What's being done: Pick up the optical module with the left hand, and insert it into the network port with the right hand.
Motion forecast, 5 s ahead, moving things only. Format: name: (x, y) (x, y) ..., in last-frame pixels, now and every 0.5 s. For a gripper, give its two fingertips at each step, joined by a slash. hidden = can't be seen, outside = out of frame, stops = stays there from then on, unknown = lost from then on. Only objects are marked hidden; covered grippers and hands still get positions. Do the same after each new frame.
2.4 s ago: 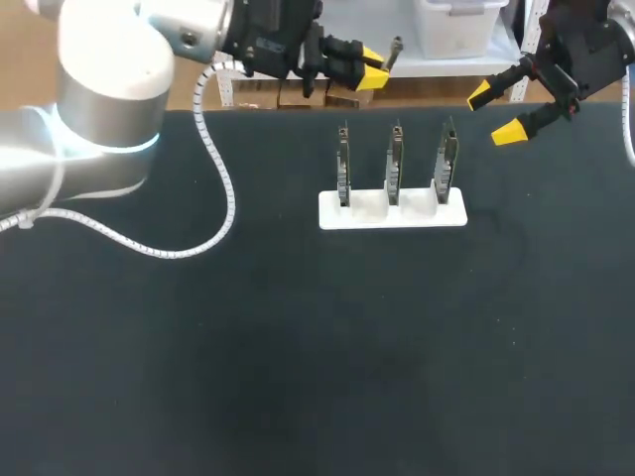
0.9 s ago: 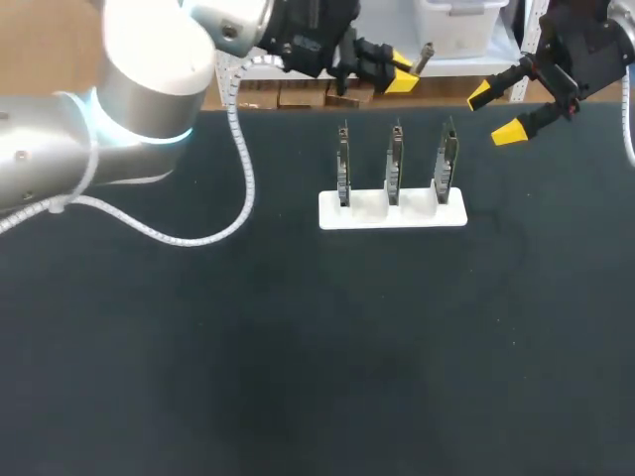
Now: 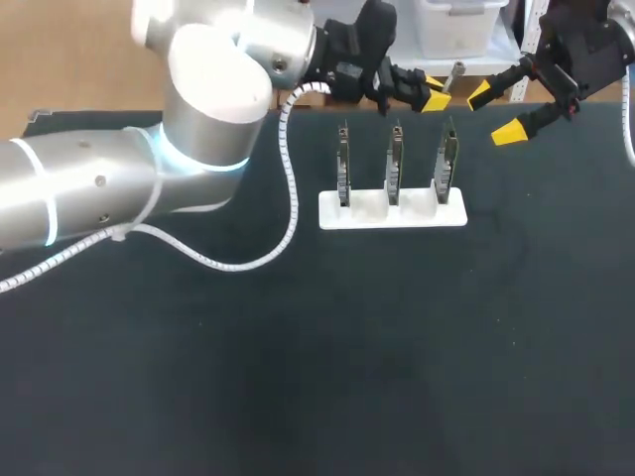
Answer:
small silver optical module: (449, 86) (461, 95) (460, 100) stops
robot's left gripper: (443, 95)/(444, 101) (457, 103)/(459, 108) (456, 109)/(458, 114) (459, 112)/(461, 117) stops

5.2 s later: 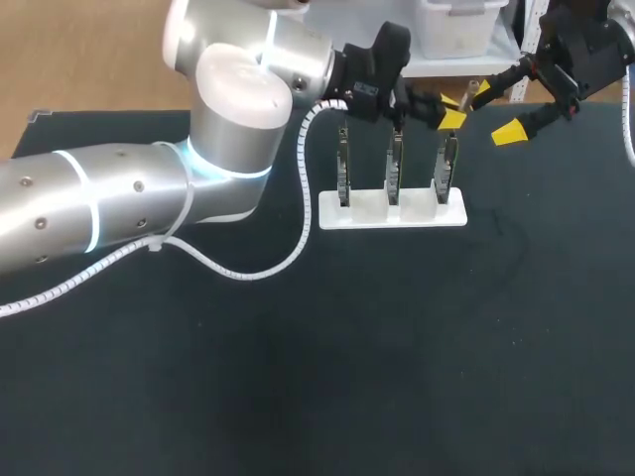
robot's left gripper: (459, 114)/(461, 119) (460, 116)/(461, 121) (460, 116)/(461, 121) (460, 116)/(461, 121) (459, 116)/(461, 121) (459, 116)/(461, 121) (460, 116)/(461, 121) (458, 110)/(463, 127) (456, 99)/(464, 137) (439, 102)/(449, 139) (436, 111)/(446, 149)
robot's right gripper: (492, 137)/(470, 106) (492, 137)/(470, 106) (495, 121)/(477, 86) (487, 111)/(470, 75) (475, 112)/(460, 75) (472, 111)/(459, 78) (467, 98)/(465, 92) stops

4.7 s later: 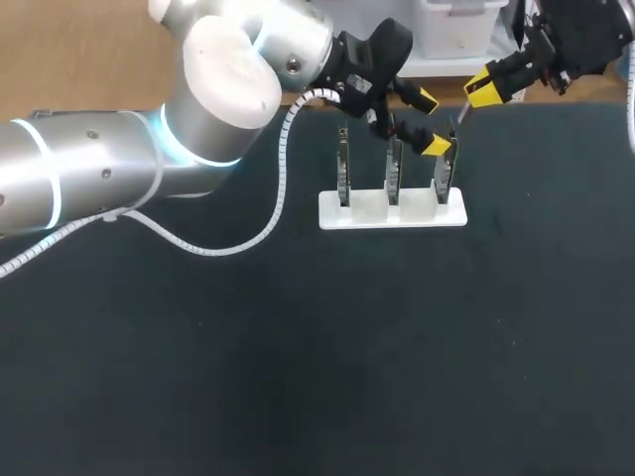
small silver optical module: (469, 104) (471, 105) (472, 104) (466, 106) (459, 109) (455, 112) (455, 115) (455, 118) (455, 118) (455, 121) (454, 126)
robot's right gripper: (470, 99)/(468, 93) (471, 99)/(469, 94) (474, 99)/(472, 93) (467, 102)/(465, 96) (461, 105)/(459, 99) (452, 106)/(450, 100) (454, 109)/(452, 102) (454, 111)/(452, 105) (454, 112)/(451, 105) (454, 112)/(452, 106) (455, 118)/(453, 112)

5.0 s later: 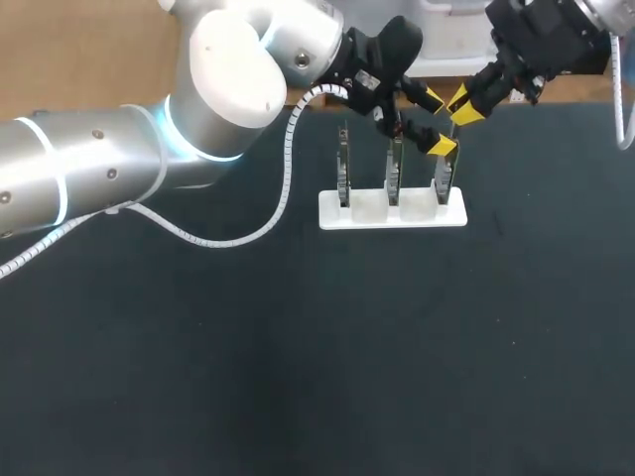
small silver optical module: (454, 126) (454, 129) (453, 131) (451, 134) stops
robot's right gripper: (455, 118)/(453, 112) (455, 121)/(453, 114) (455, 122)/(453, 116) (455, 123)/(453, 116) (468, 121)/(458, 87) (490, 123)/(478, 93) (473, 111)/(473, 110) (460, 117)/(460, 116) (455, 115)/(455, 115) (450, 115)/(450, 115) (449, 117)/(449, 117)

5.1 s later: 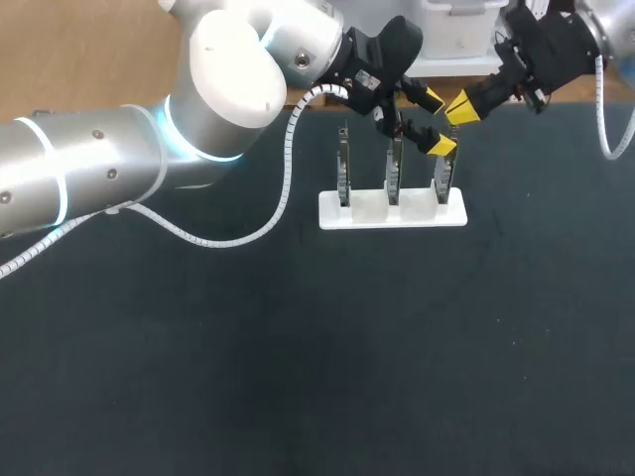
robot's left gripper: (439, 109)/(449, 147) (439, 109)/(449, 147) (439, 109)/(449, 147) (439, 109)/(449, 147) (439, 109)/(449, 147) (439, 109)/(449, 147) (439, 109)/(449, 147) (439, 109)/(449, 147) (439, 109)/(449, 147) (439, 109)/(449, 147) (437, 86)/(448, 126)
robot's right gripper: (449, 117)/(449, 117) (448, 119)/(448, 119) (448, 119)/(448, 119) (448, 120)/(448, 120) (448, 121)/(448, 120) (448, 122)/(448, 122) (448, 122)/(448, 122) (449, 124)/(449, 124) (447, 121)/(447, 121) (456, 104)/(456, 103) (468, 104)/(468, 104)

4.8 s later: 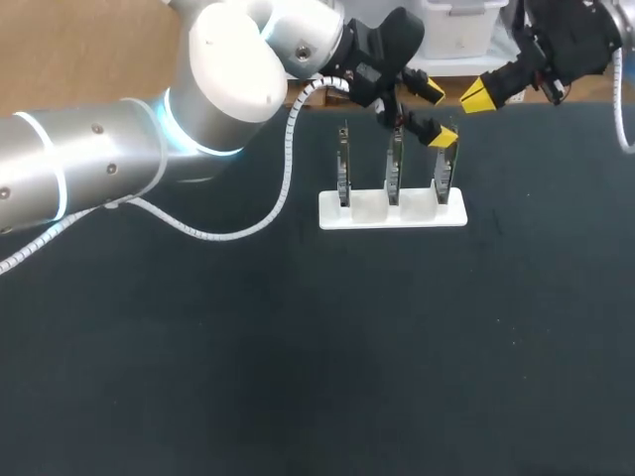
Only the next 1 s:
robot's left gripper: (439, 100)/(450, 139) (431, 72)/(442, 114) (433, 52)/(444, 98)
robot's right gripper: (463, 105)/(463, 105) (479, 103)/(478, 103) (484, 106)/(480, 95)

